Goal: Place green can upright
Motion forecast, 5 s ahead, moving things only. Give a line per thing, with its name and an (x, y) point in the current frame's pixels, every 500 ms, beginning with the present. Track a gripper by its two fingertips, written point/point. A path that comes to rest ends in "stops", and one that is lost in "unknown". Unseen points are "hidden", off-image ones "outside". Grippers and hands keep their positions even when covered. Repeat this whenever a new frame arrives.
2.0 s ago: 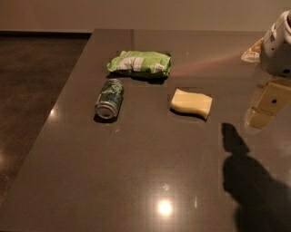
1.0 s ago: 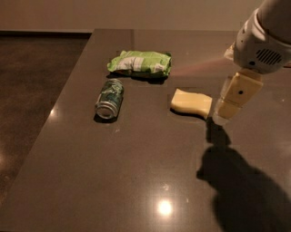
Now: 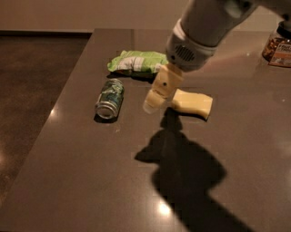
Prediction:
robot gripper: (148, 110)/(178, 58) (126, 103)/(164, 58) (117, 98)/(162, 60) (111, 94)/(163, 63) (106, 89)/(164, 66) (98, 86)/(161, 71) (84, 85)/(150, 78) (78, 87)/(143, 85) (76, 88)/(139, 90) (83, 91)/(136, 93) (98, 94)/(127, 97)

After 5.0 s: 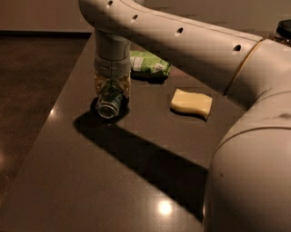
green can: (110, 98) (108, 94) (106, 89) (107, 87) (114, 91) (119, 91) (124, 92) (115, 81) (111, 75) (114, 70) (113, 65)
robot gripper: (98, 94)/(127, 97) (94, 89)/(123, 88) (91, 85)/(119, 80) (90, 81)/(118, 74) (95, 80)/(121, 72) (98, 82)/(125, 72) (102, 84)/(130, 72) (95, 72)/(124, 58) (91, 65)/(119, 51) (94, 59)/(122, 46) (94, 52)/(123, 40)

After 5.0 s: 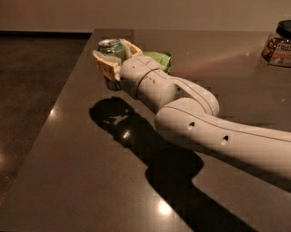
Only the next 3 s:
green can: (113, 65) (115, 66) (122, 71) (124, 75) (125, 78) (127, 80) (128, 82)
robot gripper: (94, 52)/(123, 40) (97, 53)/(125, 41) (103, 59)/(130, 47) (106, 63)/(133, 51) (108, 66)/(134, 55) (109, 68)/(136, 58) (110, 72)/(139, 61)

